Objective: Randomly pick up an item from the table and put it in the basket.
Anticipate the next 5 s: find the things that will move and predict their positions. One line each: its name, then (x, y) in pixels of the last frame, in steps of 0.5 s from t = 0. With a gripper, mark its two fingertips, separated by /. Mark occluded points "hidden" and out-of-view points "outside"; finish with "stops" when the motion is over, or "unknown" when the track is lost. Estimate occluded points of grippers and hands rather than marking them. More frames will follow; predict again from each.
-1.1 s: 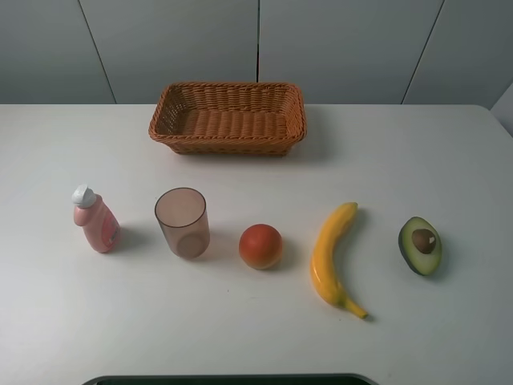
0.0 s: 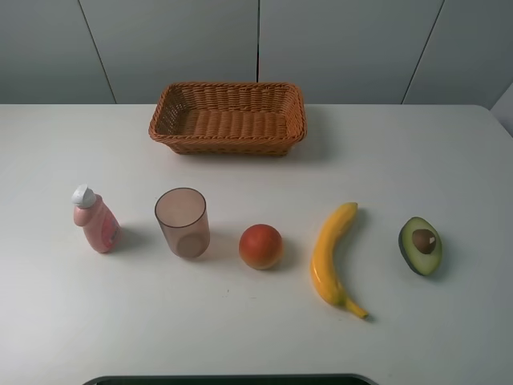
green avocado half with brown pit: (420, 245) (420, 245) (420, 245) (420, 245) (420, 245) (420, 245) (421, 246) (421, 247) (423, 213) (409, 131) (343, 16)
black robot gripper: outside outside outside outside outside (424, 182)/(495, 191) (409, 213)/(475, 220) (393, 245)/(455, 251) (395, 219)/(446, 223) (401, 184)/(443, 187) outside

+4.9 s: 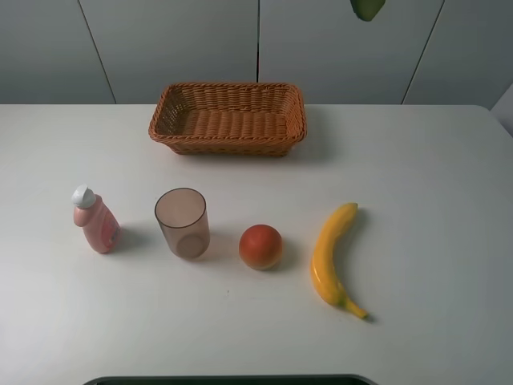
green avocado half with brown pit: (367, 0) (272, 67) (267, 107) (250, 99) (244, 115) (236, 122) stops
black robot gripper: outside (252, 69)/(287, 63) (249, 111)/(282, 104) (239, 101)/(287, 95) (354, 33)/(398, 14) outside outside outside outside outside outside

